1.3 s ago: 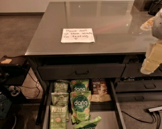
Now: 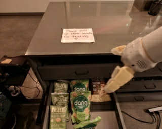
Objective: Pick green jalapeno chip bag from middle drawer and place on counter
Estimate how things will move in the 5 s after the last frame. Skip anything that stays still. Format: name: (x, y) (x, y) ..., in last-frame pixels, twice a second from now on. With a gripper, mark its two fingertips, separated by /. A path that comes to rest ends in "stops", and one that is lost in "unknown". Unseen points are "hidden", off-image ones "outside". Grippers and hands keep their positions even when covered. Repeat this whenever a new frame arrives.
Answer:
robot gripper with yellow fingers: (112, 51)/(105, 90) (97, 57)/(89, 98) (81, 63)/(72, 106) (71, 69)/(62, 112) (72, 75)/(66, 114) (72, 80)/(70, 117) (71, 86)/(68, 119) (71, 87)/(68, 120) (71, 89)/(69, 121) (70, 90)/(68, 120) (68, 91)/(65, 120)

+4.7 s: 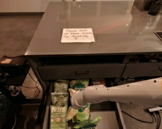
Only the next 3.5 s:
robot gripper with yellow fingers: (69, 90)/(67, 119) (68, 92)/(64, 120) (67, 95)/(63, 120) (66, 98)/(62, 120) (65, 102)/(61, 120) (63, 104)/(61, 116) (62, 106)/(60, 113) (61, 107)/(60, 111)

